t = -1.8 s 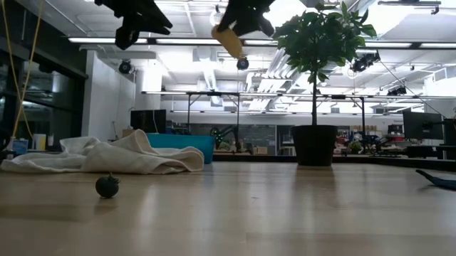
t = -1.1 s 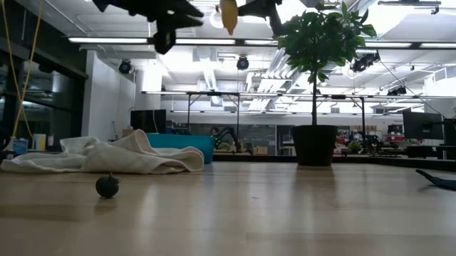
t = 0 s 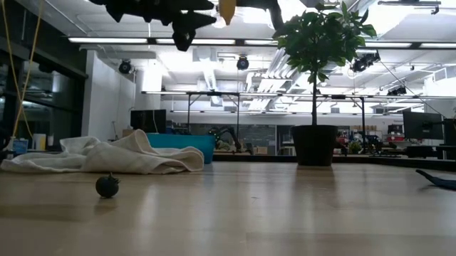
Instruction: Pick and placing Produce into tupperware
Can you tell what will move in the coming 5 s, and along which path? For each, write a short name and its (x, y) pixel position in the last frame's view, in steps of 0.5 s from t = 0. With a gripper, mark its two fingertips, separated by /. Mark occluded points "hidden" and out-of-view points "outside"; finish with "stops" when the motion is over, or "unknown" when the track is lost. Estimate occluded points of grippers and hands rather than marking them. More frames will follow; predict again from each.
yellow squash: (227, 6) (227, 6) (227, 7) (227, 8) (227, 8) (227, 7) (227, 8) (226, 13) (213, 39) (197, 66) (178, 78)
robot's left gripper: (215, 19)/(212, 8) (222, 27)/outside (227, 22)/outside (230, 20)/outside (235, 21)/outside (234, 14)/outside (234, 15)/outside (233, 18)/(232, 2) (227, 35)/(227, 20) (201, 73)/(204, 64) (178, 85)/(183, 80)
robot's right gripper: outside/(226, 3) outside/(227, 3) outside/(227, 5) outside/(226, 5) outside/(225, 4) outside/(225, 5) outside/(226, 6) outside/(228, 6) outside outside/(247, 26) (259, 35)/(265, 55)

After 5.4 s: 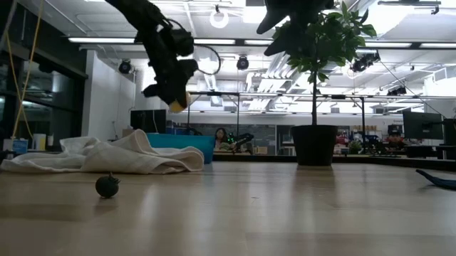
yellow squash: (180, 102) (180, 114) (180, 124) hidden hidden hidden hidden hidden hidden hidden hidden
robot's left gripper: (178, 111)/(184, 107) (176, 129)/(183, 126) (177, 133)/(185, 130) (186, 116)/(195, 110) (181, 53)/(185, 46) (160, 21)/(163, 11) (136, 7)/outside outside outside outside outside
robot's right gripper: (259, 35)/(265, 55) (259, 33)/(266, 54) (259, 34)/(266, 54) (259, 34)/(265, 53) (266, 36)/(271, 54) (286, 14)/(289, 42) (262, 7)/(264, 35) (192, 33)/(207, 57) (186, 65)/(205, 87) (165, 137)/(187, 148) (161, 147)/(182, 151)

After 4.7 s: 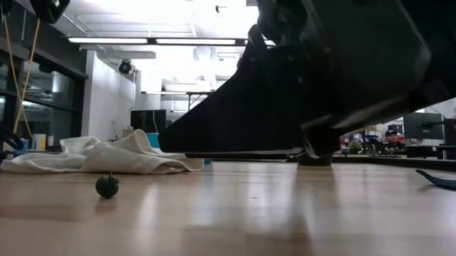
robot's right gripper: (164, 142)/(186, 149) (152, 159)/(173, 161) (144, 150)/(164, 153) (138, 153)/(157, 155) (122, 169)/(145, 166) (63, 183)/(101, 176) (69, 190)/(104, 183) (68, 190)/(102, 184) (69, 189)/(102, 184) (71, 191)/(99, 186) (70, 192)/(97, 187)

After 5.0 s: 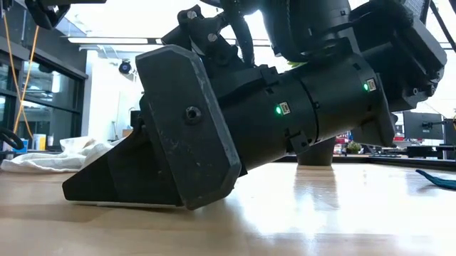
robot's right gripper: (70, 192)/(97, 187) (71, 192)/(98, 187) (69, 188)/(96, 185) (72, 187)/(94, 185) (76, 187)/(90, 185) (78, 183)/(86, 183) (81, 75)/(88, 82) (136, 20)/(138, 27) outside outside outside

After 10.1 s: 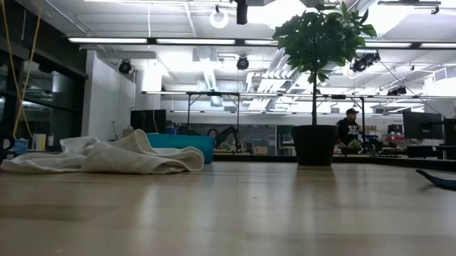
robot's left gripper: outside outside (182, 5)/(182, 5) (170, 44)/(171, 43) (168, 86)/(169, 84) (169, 120)/(170, 118) (170, 132)/(172, 131) (170, 137)/(172, 136) (171, 135)/(177, 131) (177, 47)/(177, 42) outside
robot's right gripper: outside outside outside/(202, 13) outside/(202, 11) outside/(202, 11) outside/(203, 14) outside/(204, 16) (199, 1)/(205, 19) (199, 0)/(205, 18) outside outside

